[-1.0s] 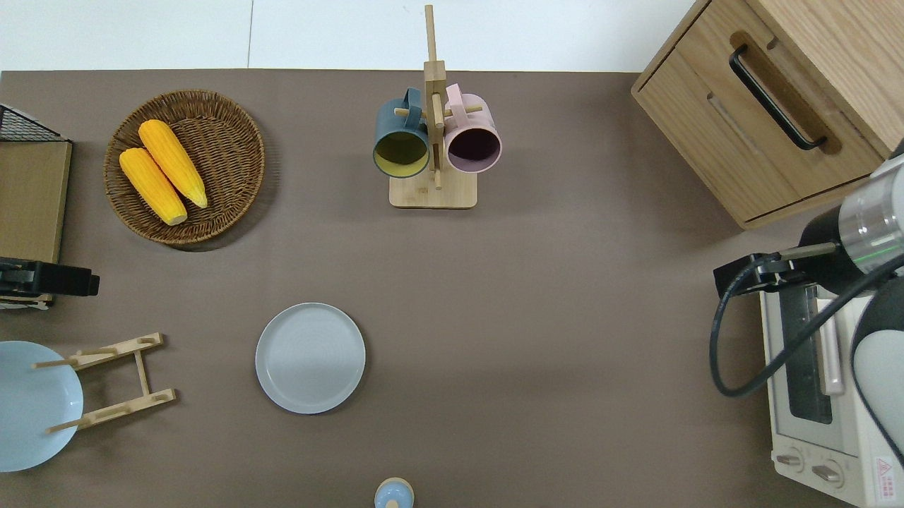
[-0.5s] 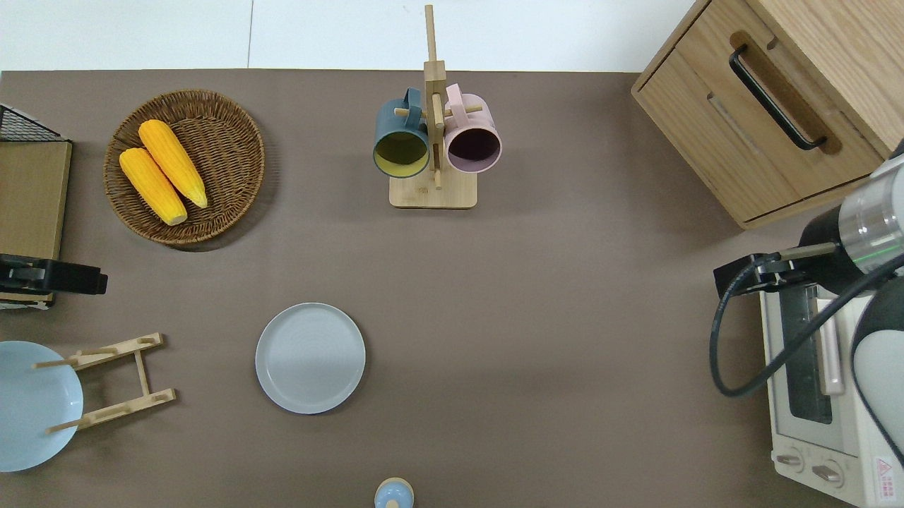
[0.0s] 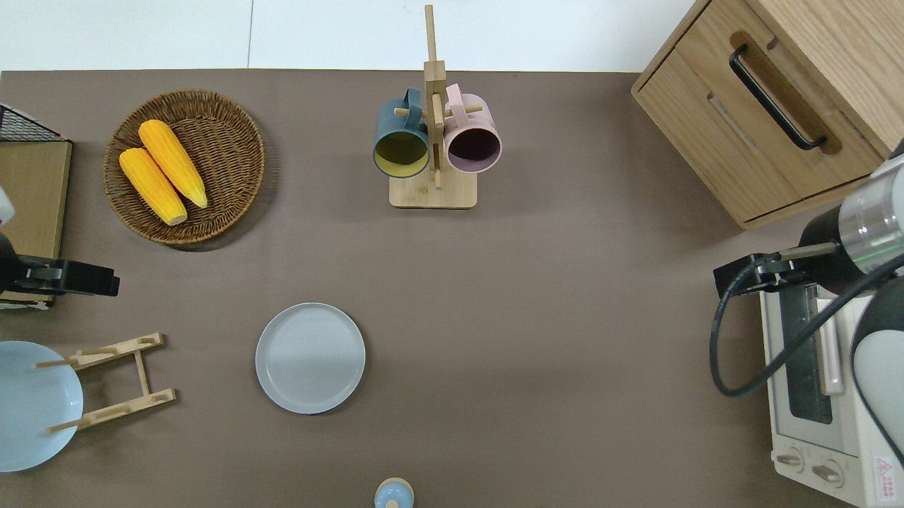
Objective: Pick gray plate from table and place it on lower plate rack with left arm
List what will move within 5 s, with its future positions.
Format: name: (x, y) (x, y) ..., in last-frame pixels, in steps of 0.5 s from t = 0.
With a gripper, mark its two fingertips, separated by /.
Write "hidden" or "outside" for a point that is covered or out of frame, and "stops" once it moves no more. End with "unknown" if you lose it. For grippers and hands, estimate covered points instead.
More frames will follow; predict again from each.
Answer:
gray plate: (311, 357) (311, 357) (311, 357) (311, 357) (311, 357) (311, 357) (311, 357) (311, 357) (312, 354) (312, 340) (285, 318)
left gripper: (113, 282)/(119, 286) (145, 299)/(151, 303) (168, 311)/(172, 316) (211, 316)/(213, 320) (278, 357)/(280, 358) (289, 357)/(290, 358) (291, 357)/(292, 358) (282, 354)/(282, 357) (281, 353)/(281, 356) (278, 340)/(278, 342) (237, 308)/(238, 311)

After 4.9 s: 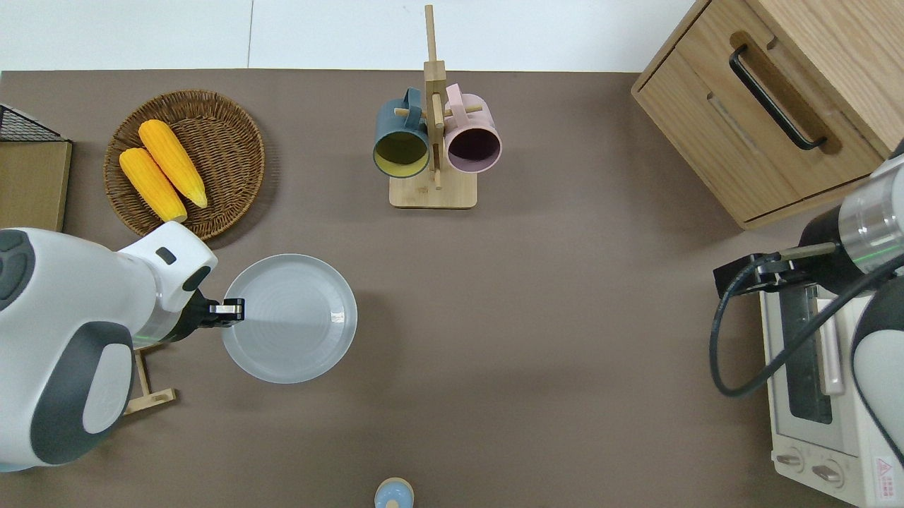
gray plate: (290, 317) (264, 321) (144, 346) (91, 359) (60, 370) (65, 376) (80, 376) (92, 376) (97, 378) stops
left gripper: (243, 309)/(244, 312) (215, 308)/(217, 310) (123, 327)/(124, 330) (78, 333)/(79, 336) (54, 336)/(54, 339) (65, 337)/(64, 340) (83, 337)/(80, 340) (96, 336)/(91, 340) (104, 336)/(94, 342) (107, 329)/(95, 338) (102, 308)/(90, 319)

